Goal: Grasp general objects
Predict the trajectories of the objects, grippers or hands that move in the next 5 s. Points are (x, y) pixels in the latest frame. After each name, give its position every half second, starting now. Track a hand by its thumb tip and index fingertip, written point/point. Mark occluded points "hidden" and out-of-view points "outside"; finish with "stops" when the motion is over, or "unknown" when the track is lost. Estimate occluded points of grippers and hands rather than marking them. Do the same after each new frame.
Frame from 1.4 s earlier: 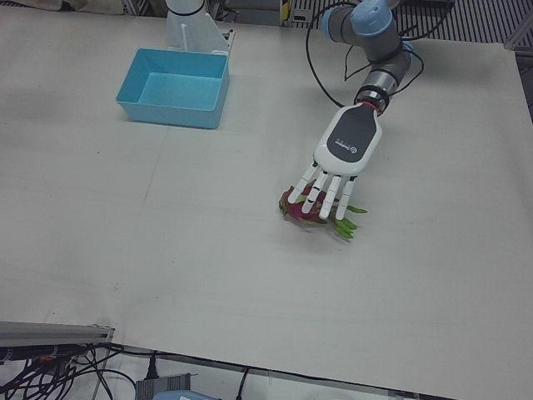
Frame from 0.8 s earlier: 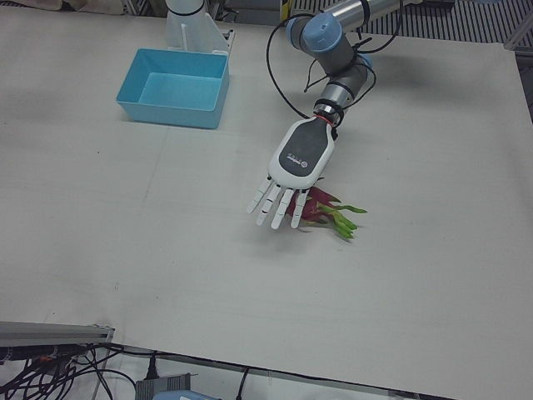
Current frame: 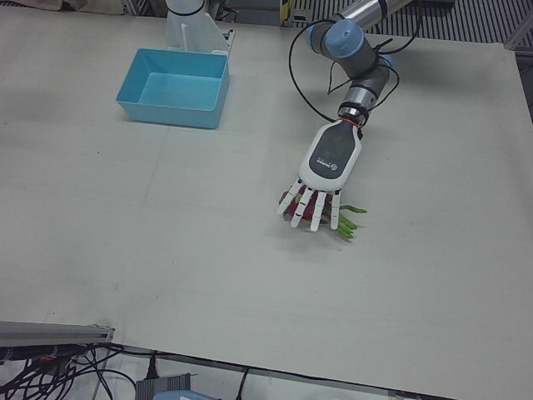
white five-fingered robot hand: (332, 187)/(334, 228) (325, 189)/(322, 232) (318, 191)/(311, 235) (315, 193)/(305, 237) (317, 193)/(307, 237) (318, 193)/(308, 237) (319, 192)/(304, 237) (320, 190)/(300, 237) (320, 188)/(297, 236) (318, 188)/(298, 230) (316, 188)/(300, 224)

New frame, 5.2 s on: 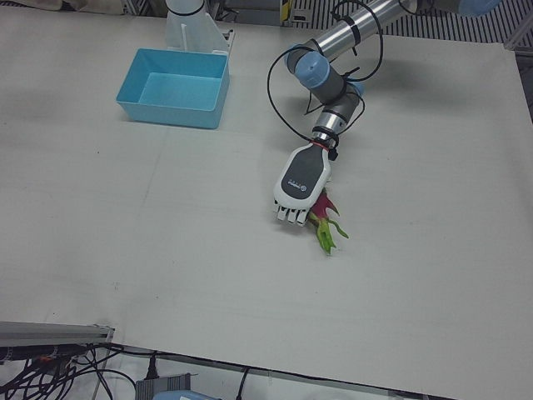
dragon fruit with green leaves: (314, 207) (297, 194) (266, 178) (223, 145) (194, 97) (165, 49) (157, 35) (158, 35) (161, 40) (174, 64) (187, 89)
white five-fingered robot hand: (316, 188)/(301, 222) (301, 176)/(283, 209) (273, 163)/(249, 191) (231, 134)/(202, 152) (199, 93)/(170, 99) (166, 52)/(138, 46) (156, 40)/(121, 25) (156, 42)/(110, 19) (157, 46)/(103, 18) (166, 65)/(116, 41) (175, 83)/(128, 64)

